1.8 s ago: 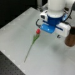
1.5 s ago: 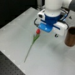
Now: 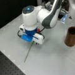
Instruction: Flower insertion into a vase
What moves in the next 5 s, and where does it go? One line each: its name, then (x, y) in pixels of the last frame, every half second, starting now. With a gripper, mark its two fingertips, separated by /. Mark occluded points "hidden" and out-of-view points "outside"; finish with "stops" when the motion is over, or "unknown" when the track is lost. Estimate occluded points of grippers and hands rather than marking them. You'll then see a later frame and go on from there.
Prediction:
red tulip with green stem: (32, 45) (32, 45) (32, 45) (32, 45) (32, 45) (32, 45) (32, 45) (35, 43) (41, 41) (47, 38) (55, 31)
gripper: (29, 40)/(37, 44) (28, 42)/(35, 47) (28, 43)/(35, 47) (28, 44)/(36, 48) (29, 44)/(36, 48) (28, 44)/(35, 48) (31, 45)/(32, 46) (33, 46)/(33, 46) (37, 43)/(37, 43) (47, 39)/(47, 39) (53, 35)/(53, 35)

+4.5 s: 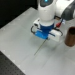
red tulip with green stem: (47, 38) (55, 31) (62, 24) (68, 18) (70, 18) (73, 17) (74, 18) (74, 19) (74, 21) (74, 24) (74, 26)
gripper: (47, 39)/(47, 39) (53, 35)/(53, 35) (60, 26)/(61, 26) (69, 17)/(69, 17) outside outside outside outside outside outside outside

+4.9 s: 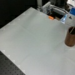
red tulip with green stem: (74, 26) (74, 25) (74, 25) (74, 27) (74, 28) (74, 29) (74, 30) (74, 30) hidden hidden hidden
gripper: outside outside outside outside outside outside outside outside outside (73, 26)/outside (69, 24)/outside

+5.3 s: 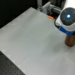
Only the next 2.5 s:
gripper: (68, 25)/outside (66, 26)/outside (65, 27)/outside (63, 24)/(74, 30) (61, 22)/(73, 26) (51, 22)/(63, 26)

